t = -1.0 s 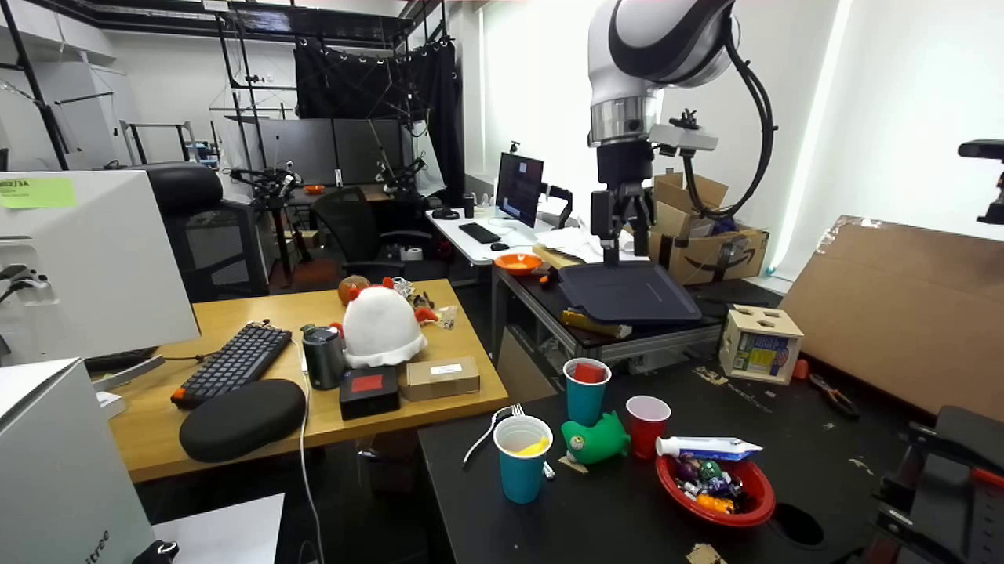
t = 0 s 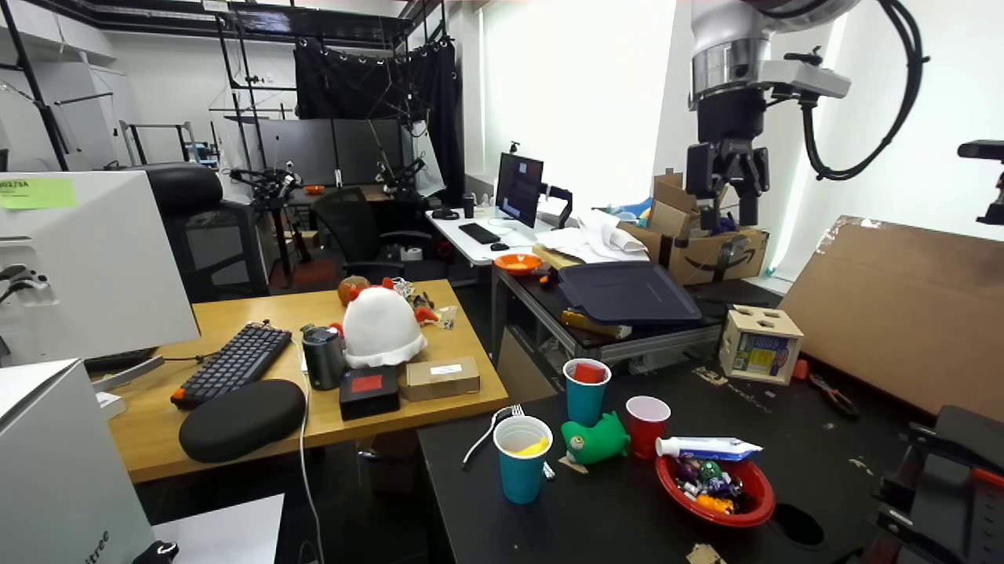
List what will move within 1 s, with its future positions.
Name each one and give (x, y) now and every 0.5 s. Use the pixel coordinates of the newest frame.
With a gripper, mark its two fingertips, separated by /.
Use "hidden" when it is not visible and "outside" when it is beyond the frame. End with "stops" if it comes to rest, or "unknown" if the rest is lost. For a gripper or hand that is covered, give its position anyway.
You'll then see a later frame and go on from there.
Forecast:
gripper: (745, 226)/(710, 229) (812, 235)/(774, 239) (859, 219)/(814, 220)

